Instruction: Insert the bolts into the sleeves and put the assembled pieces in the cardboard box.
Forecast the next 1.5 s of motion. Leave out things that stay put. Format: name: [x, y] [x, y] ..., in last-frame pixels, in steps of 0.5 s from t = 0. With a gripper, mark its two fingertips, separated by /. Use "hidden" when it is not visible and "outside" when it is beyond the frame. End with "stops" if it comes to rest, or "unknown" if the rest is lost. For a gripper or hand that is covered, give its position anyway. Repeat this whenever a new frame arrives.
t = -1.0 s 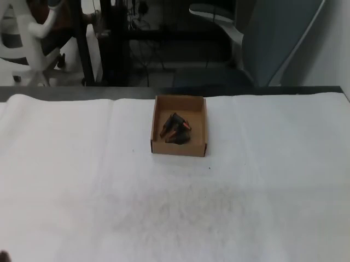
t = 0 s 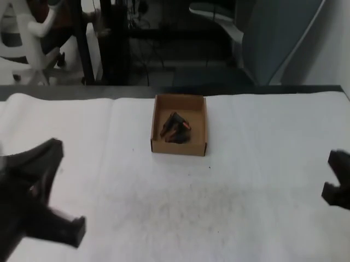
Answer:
left gripper: [59, 141]/[83, 218] [20, 133]/[35, 185] [21, 188]/[35, 249] [39, 201]/[54, 255]
right gripper: [332, 151]/[324, 185] [329, 154]/[323, 192] [323, 179]/[317, 216] [324, 191]/[316, 229]

